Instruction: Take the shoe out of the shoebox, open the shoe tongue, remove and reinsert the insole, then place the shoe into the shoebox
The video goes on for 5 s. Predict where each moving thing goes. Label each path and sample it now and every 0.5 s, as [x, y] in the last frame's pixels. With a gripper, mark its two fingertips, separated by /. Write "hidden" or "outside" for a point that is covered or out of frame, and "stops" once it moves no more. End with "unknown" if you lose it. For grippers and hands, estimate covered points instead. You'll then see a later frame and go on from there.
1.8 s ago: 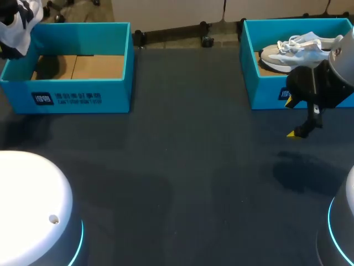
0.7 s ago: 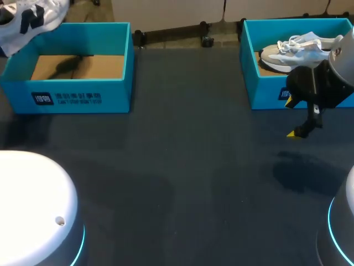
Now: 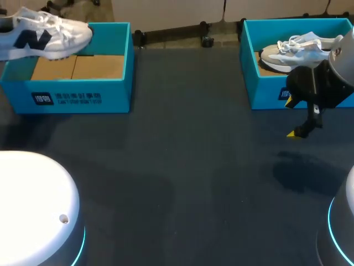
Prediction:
white sneaker with black N logo: [40, 37] [42, 49] [50, 45] [58, 45] [64, 52] [70, 59] [71, 64] [70, 67] [68, 70] [67, 74] [69, 79]
robot's left gripper: outside outside outside [13, 43]/[7, 42] [23, 48]/[18, 47] [29, 59]/[24, 58] [29, 65]/[24, 64] [27, 67]/[22, 66] [25, 72]/[20, 71] [25, 78]/[20, 76] [26, 82]/[22, 81]

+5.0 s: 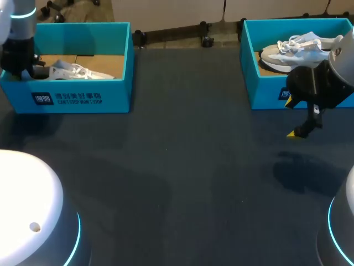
robot's left gripper: [26, 82]/[22, 81] [29, 84]/[23, 83] [32, 83]/[21, 80] [31, 71]/[19, 69] [33, 56]/[13, 54] [26, 48]/outside [27, 49]/outside [24, 56]/outside [21, 64]/outside [26, 71]/outside [26, 73]/outside
robot's right gripper: [291, 136]/[289, 109] [291, 136]/[289, 109] [291, 136]/[289, 109] [291, 136]/[289, 109] [291, 136]/[289, 109] [299, 121]/[298, 95] [311, 100]/[312, 76] [320, 80]/[327, 59] [320, 78]/[329, 57] [324, 80]/[335, 60] [323, 65]/[345, 53]

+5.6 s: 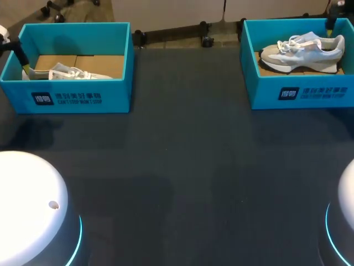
white and beige sneaker: [302, 54] [302, 54] [302, 54] [302, 54] [302, 54] [302, 54] [302, 54] [302, 54] [302, 54] [303, 51] [304, 45]
robot's right gripper: [330, 34]/outside [329, 32]/outside [328, 28]/outside [327, 30]/[353, 32] [334, 34]/[346, 34] [335, 39]/[347, 39] [336, 42]/[347, 42] [336, 45]/[346, 45] [335, 49]/[346, 48] [335, 53]/[346, 53] [340, 53]/[343, 52]

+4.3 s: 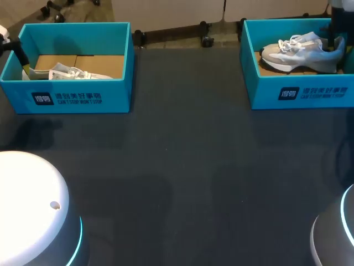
white and beige sneaker: [303, 54] [304, 47] [305, 41] [305, 33] [305, 21] [308, 17] [308, 17] [306, 16] [298, 28] [286, 43] [271, 59]
robot's right gripper: [334, 52]/[345, 52] [340, 53]/[344, 53] [340, 48]/[344, 48] [347, 33]/[350, 32] [350, 19]/[353, 19] [353, 14]/outside outside outside [353, 22]/outside [336, 38]/[340, 37] [325, 55]/[329, 54]

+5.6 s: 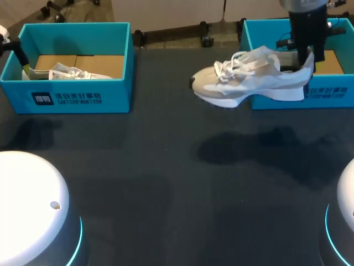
white and beige sneaker: [253, 78] [252, 83] [233, 95] [211, 114] [198, 132] [191, 144] [188, 155] [184, 160] [181, 164] stops
robot's right gripper: [310, 71]/[314, 70] [310, 71]/[314, 70] [290, 90]/[295, 90] [273, 111]/[277, 110] [257, 126]/[260, 125] [246, 139]/[250, 138] [241, 149]/[244, 149] [235, 155]/[238, 155] [231, 158]/[234, 158] [217, 157]/[240, 154] [208, 146]/[237, 135]

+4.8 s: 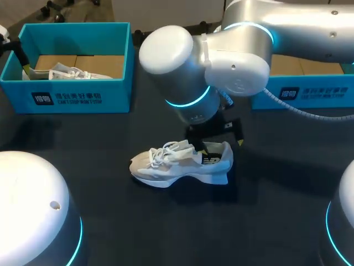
robot's right gripper: [208, 152]/[238, 144] [209, 140]/[235, 122] [217, 128]/[233, 102] [229, 127]/[231, 98] [238, 119]/[237, 92] [240, 121]/[239, 93] [247, 136]/[245, 109] [253, 151]/[252, 123] [258, 161]/[257, 134] [261, 171]/[256, 144] [257, 171]/[255, 145]

